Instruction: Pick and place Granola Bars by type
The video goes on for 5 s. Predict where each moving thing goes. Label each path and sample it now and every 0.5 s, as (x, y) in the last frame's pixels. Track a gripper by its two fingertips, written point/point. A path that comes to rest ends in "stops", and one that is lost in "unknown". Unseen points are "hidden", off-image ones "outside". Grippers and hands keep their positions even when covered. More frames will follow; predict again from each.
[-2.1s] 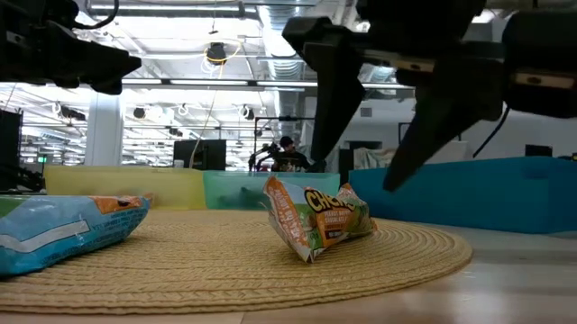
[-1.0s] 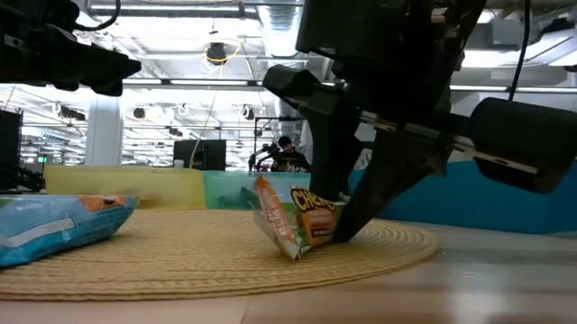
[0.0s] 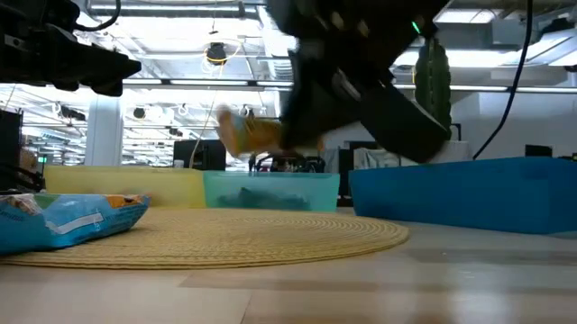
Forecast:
orange and green Chewy granola bar: (269, 134) (285, 77) (316, 64) (364, 66) (398, 80) (420, 125) hidden hidden hidden hidden hidden
robot's right gripper: (291, 137)/(288, 132) (299, 59)/(298, 56) (321, 75)/(320, 72) (376, 72)/(374, 70) (406, 69)/(405, 67) (425, 131)/(423, 129) (443, 173)/(441, 171) (447, 185)/(442, 180) (442, 173)/(434, 164) (401, 96)/(389, 89) (331, 48)/(313, 32)

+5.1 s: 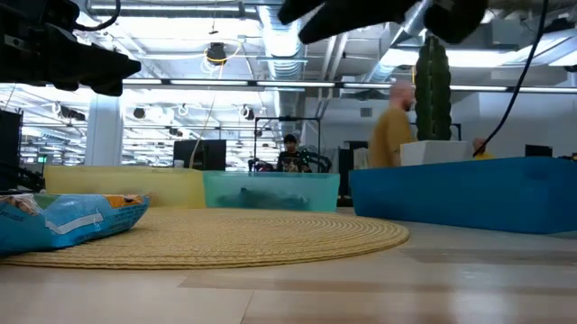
blue granola bar: (65, 221) (65, 221) (65, 221) (65, 221) (65, 221) (65, 221) (64, 218) (64, 215) (76, 182) (117, 91) (187, 27)
robot's right gripper: (309, 37)/(292, 22) (260, 23)/(242, 2) (222, 80)/(191, 43) (168, 127)/(122, 79) (149, 167)/(94, 122) (147, 196)/(93, 152) (139, 210)/(98, 177) (123, 201)/(118, 196) (132, 185)/(132, 184) (151, 89)/(151, 89) outside

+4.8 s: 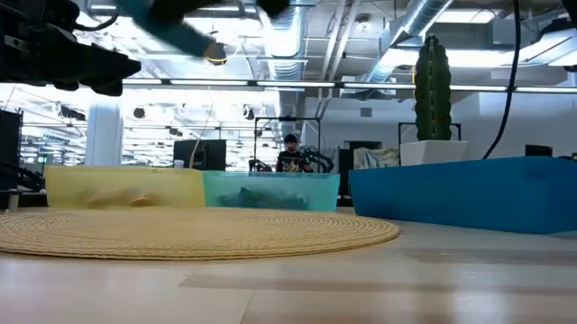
blue granola bar: (160, 20) (227, 37) (292, 54) (344, 71) (393, 106) (432, 154) hidden hidden hidden hidden hidden
robot's right gripper: (175, 16)/(175, 16) outside (316, 65)/(316, 65) (350, 65)/(350, 65) (395, 103)/(395, 103) (439, 154)/(439, 154) (444, 166)/(444, 166) (443, 172)/(435, 167) (424, 131)/(417, 126) (439, 106)/(432, 107) (489, 74)/(470, 81)

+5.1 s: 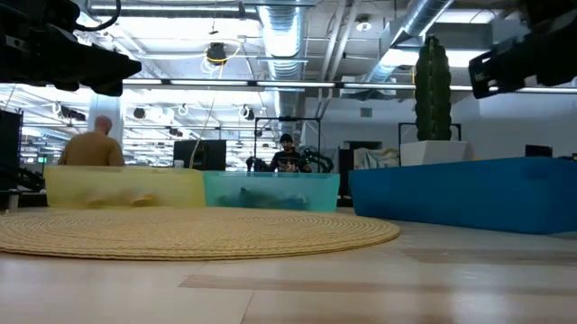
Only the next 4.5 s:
robot's right gripper: (502, 59)/(480, 66) (536, 44)/(509, 52) (512, 55)/(491, 60) (483, 75)/(468, 78) (472, 81)/(460, 87) stops

